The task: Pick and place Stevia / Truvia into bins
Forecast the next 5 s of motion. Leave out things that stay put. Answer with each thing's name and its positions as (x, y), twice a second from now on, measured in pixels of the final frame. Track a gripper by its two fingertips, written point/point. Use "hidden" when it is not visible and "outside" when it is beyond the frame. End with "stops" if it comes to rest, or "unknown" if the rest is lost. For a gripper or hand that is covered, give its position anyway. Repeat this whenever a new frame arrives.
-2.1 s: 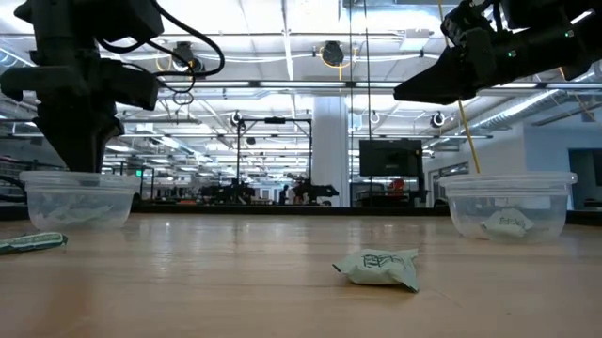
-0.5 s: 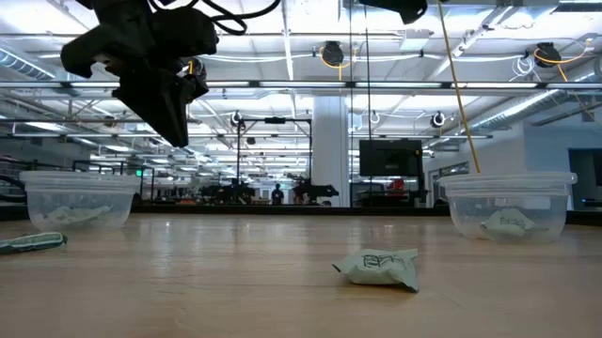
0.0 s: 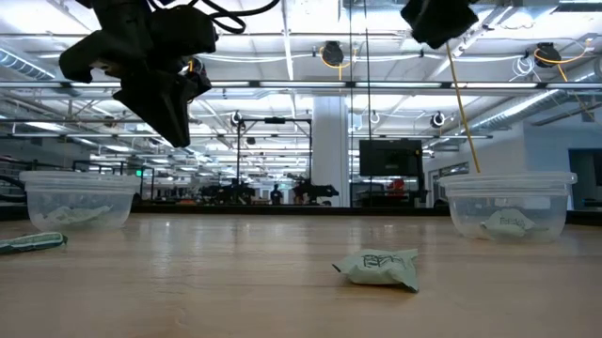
pale green sweetener packet: hidden hidden hidden hidden (574, 172) (548, 185) (522, 199) (501, 209) (501, 209) hidden hidden
robot's right gripper: outside/(419, 36) outside outside outside (493, 106)/(492, 106) (472, 169)/(472, 169) (487, 196)/(482, 195) (450, 119)/(444, 123) (375, 93)/(352, 106) (412, 230)/(368, 226) (402, 269)/(371, 260)

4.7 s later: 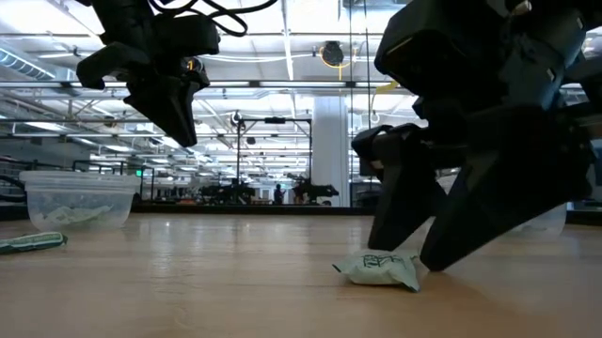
pale green printed sweetener packet: (378, 269) (385, 255) (386, 227) (434, 175) (487, 174) (501, 204) (500, 214) stops
green and white sweetener packet: (31, 243) (31, 243) (31, 243) (31, 243) (31, 243) (31, 243) (31, 243) (31, 243) (47, 242) (134, 234) (162, 166)
robot's left gripper: (194, 144)/(190, 145) (194, 144)/(190, 145) (194, 144)/(190, 145) (194, 144)/(190, 145) (194, 144)/(190, 145) (195, 144)/(190, 144) (188, 137)/(181, 136) (144, 188)/(117, 181) (73, 241)/(28, 240) (142, 229)/(139, 229) (148, 145)/(148, 145)
robot's right gripper: (423, 268)/(378, 257) (383, 263)/(368, 259) (370, 255)/(369, 255) (412, 127)/(412, 127) (488, 175)/(488, 175) (496, 184)/(489, 183) (441, 101)/(433, 105) (402, 68)/(394, 71) (391, 88)/(384, 89) (387, 83)/(381, 83) (387, 83)/(380, 82)

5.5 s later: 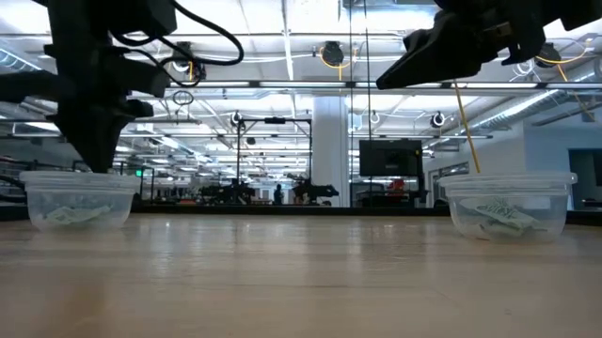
green and white sweetener packet: (102, 182) (83, 210) stops
robot's left gripper: (103, 175)/(100, 175) (109, 173)/(96, 174) (110, 97)/(105, 99) (92, 36)/(88, 28) (87, 7)/outside outside (131, 37)/(121, 25) (143, 71)/(136, 61) (148, 82)/(143, 75) stops
robot's right gripper: (385, 82)/(379, 83) (381, 73)/(376, 77) outside/(430, 3) (472, 13)/(463, 25) outside outside outside/(515, 6) (529, 14)/(513, 28) (509, 53)/(496, 60) (510, 64)/(496, 71) (510, 65)/(496, 71)

